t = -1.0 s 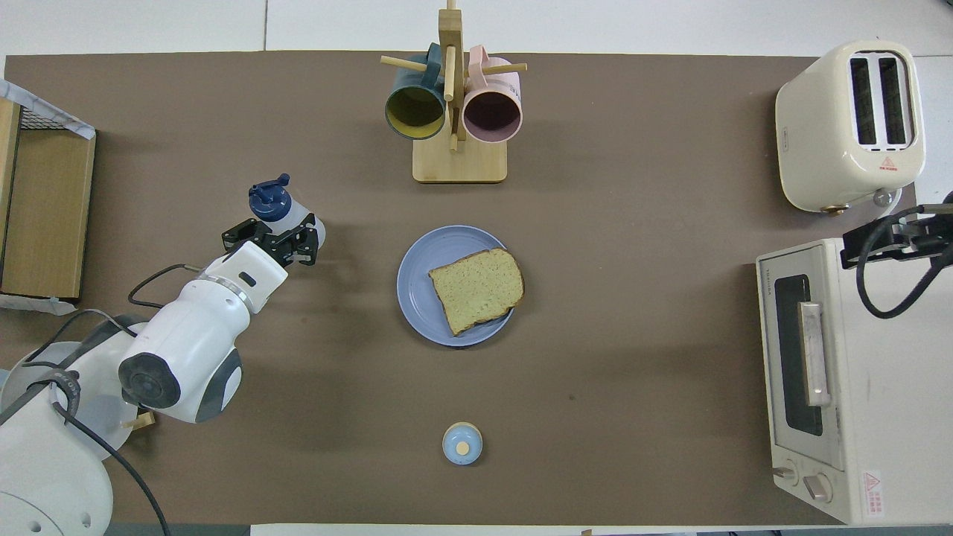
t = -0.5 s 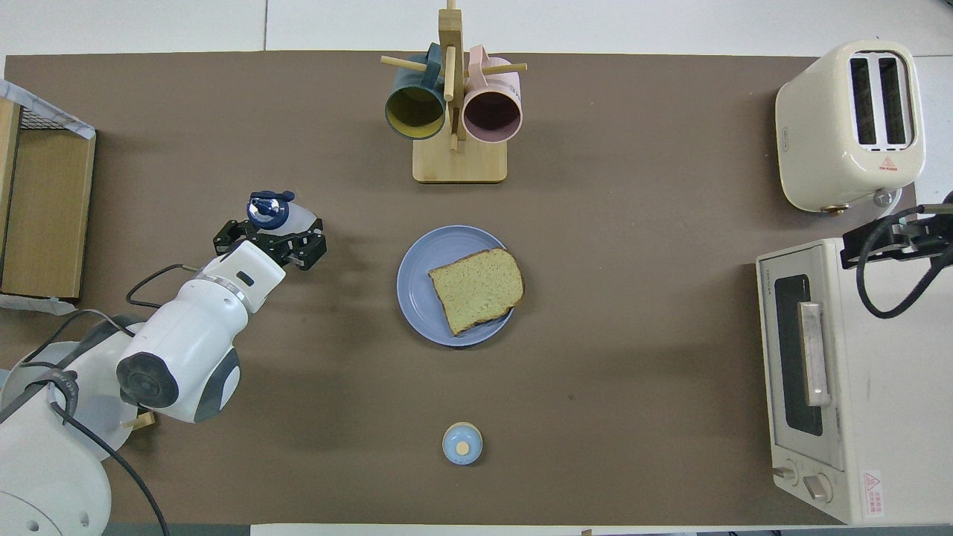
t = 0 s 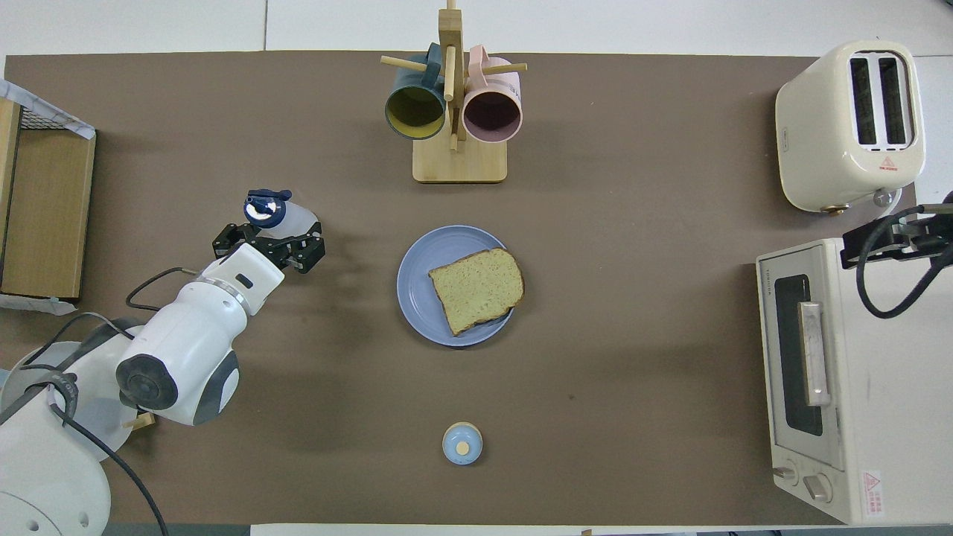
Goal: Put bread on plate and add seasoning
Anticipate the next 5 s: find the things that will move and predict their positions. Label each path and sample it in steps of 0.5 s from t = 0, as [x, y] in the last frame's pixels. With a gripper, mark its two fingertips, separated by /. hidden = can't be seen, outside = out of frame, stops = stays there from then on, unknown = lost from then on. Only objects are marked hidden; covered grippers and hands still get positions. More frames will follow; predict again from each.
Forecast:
robot's left gripper: [314, 223]/[263, 216] [308, 245]/[257, 237] [342, 274]/[290, 263] [388, 278]/[336, 265] [390, 236]/[332, 228] [366, 208]/[301, 206] [296, 189]/[225, 185] [169, 205]/[95, 193] [118, 233]/[42, 223] [109, 250]/[31, 244] [108, 261]/[28, 256]

